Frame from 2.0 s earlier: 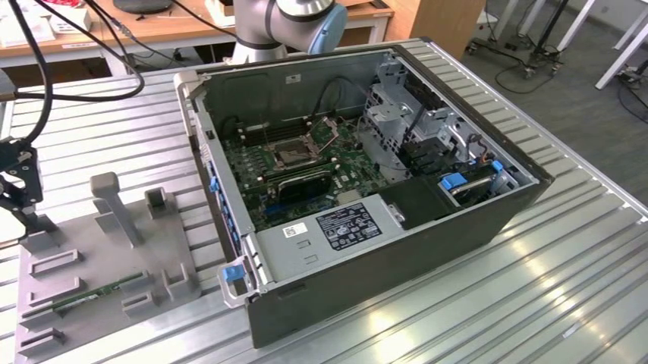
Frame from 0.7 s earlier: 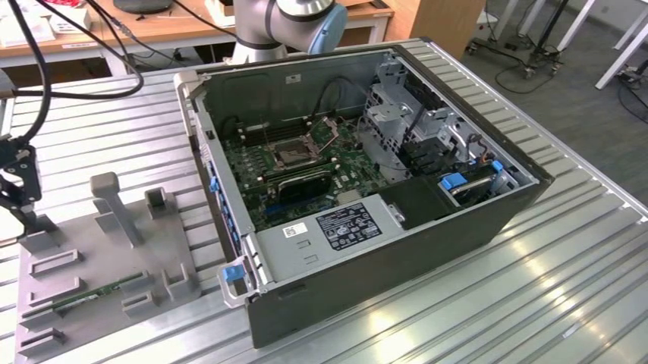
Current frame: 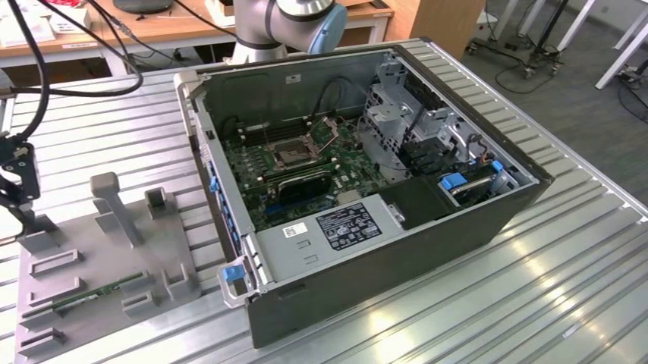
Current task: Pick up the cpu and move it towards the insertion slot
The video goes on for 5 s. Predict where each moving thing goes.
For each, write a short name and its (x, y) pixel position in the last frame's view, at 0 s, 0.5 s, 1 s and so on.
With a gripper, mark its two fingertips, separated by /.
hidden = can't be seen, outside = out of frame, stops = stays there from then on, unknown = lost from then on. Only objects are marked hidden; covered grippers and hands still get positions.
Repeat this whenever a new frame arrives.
square silver CPU chip: (0, 225) (0, 225) (0, 224) (0, 223) (0, 221) (0, 219) (0, 215) (0, 211) hidden hidden hidden
gripper: (93, 270)/(50, 284) (93, 269)/(50, 283) (93, 269)/(50, 283) (92, 268)/(49, 282) (91, 266)/(47, 280) (89, 264)/(44, 278) (87, 261)/(42, 275) (85, 259)/(39, 273) (83, 256)/(37, 270) stops

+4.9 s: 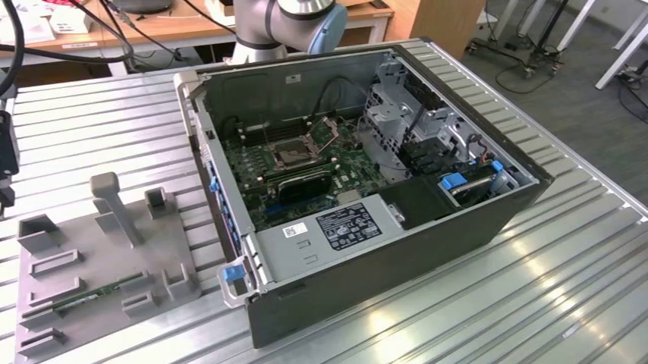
gripper: (81, 253)/(34, 267) (81, 253)/(34, 267) (80, 251)/(32, 266) (78, 249)/(30, 263) (77, 247)/(28, 261) (75, 244)/(26, 259) (73, 243)/(24, 257) (73, 242)/(24, 256) (75, 242)/(26, 256) (78, 241)/(28, 255) (83, 239)/(35, 253)

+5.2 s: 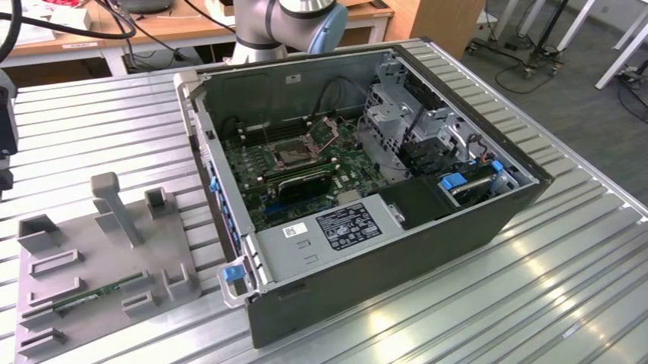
gripper: (83, 239)/(35, 253) (85, 239)/(36, 253) (85, 239)/(37, 253) (86, 238)/(38, 252) (89, 238)/(41, 252) (92, 237)/(45, 251) (96, 236)/(49, 249) (99, 235)/(52, 249) (101, 235)/(54, 248) stops

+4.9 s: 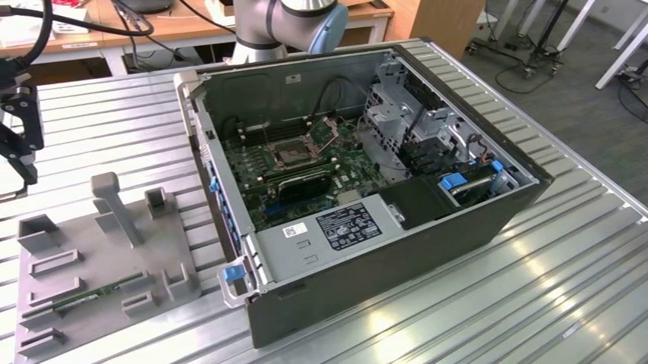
square silver CPU chip: (0, 182) (1, 181) (3, 181) (4, 180) (5, 179) (5, 178) (6, 177) (6, 176) (6, 176) (8, 176) (15, 173)
gripper: (104, 234)/(57, 247) (105, 233)/(59, 247) (107, 233)/(60, 246) (107, 233)/(61, 246) (108, 232)/(62, 245) (112, 231)/(66, 245) (112, 231)/(66, 244) (111, 229)/(64, 242) (110, 228)/(64, 241) (111, 228)/(65, 241) (118, 226)/(72, 239)

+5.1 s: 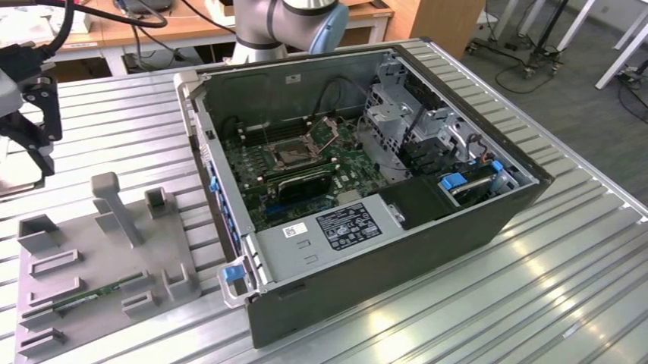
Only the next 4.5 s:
square silver CPU chip: (17, 173) (28, 171) (39, 169) (54, 167) (67, 165) (81, 162) (94, 159) (101, 157) stops
gripper: (119, 226)/(74, 239) (129, 223)/(85, 236) (140, 220)/(96, 233) (150, 217)/(107, 230) (160, 215)/(118, 227) (171, 212)/(130, 223) (182, 209)/(142, 220) (188, 207)/(149, 218) stops

